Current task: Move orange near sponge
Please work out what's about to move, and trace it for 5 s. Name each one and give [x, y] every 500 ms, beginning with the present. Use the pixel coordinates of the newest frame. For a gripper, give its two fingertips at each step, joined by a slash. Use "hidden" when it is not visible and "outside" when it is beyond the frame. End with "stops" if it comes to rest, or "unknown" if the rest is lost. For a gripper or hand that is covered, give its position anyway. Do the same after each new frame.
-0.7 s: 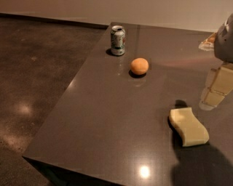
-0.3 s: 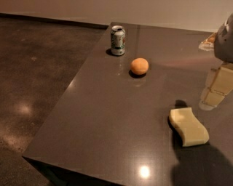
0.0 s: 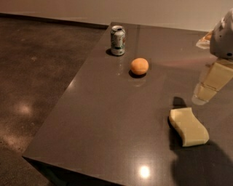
orange: [139, 66] [139, 66] [139, 66] [139, 66] [139, 66] [139, 66] [139, 66] [139, 67] [139, 67] [139, 67] [144, 67]
robot gripper: [198, 102]/[198, 45] [179, 89]/[189, 41] [164, 80]/[180, 40] [153, 73]/[170, 42] [146, 72]/[163, 45] [141, 74]/[157, 50] [136, 76]/[150, 53] [133, 78]/[145, 57] [133, 76]/[142, 60] [134, 75]/[140, 63] [139, 74]/[144, 63]

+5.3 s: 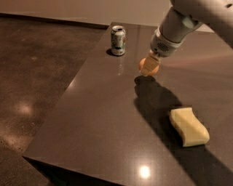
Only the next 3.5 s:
orange: [149, 67] [155, 71] [158, 78] [159, 87] [162, 94] [165, 98] [167, 100] [168, 101]
robot gripper: [144, 74]/[149, 62] [149, 78]/[155, 65] [151, 85]/[157, 72] [152, 94]/[158, 80] [153, 101]/[161, 87] [155, 104]/[163, 90] [157, 105]/[166, 92] [152, 109]/[172, 84]

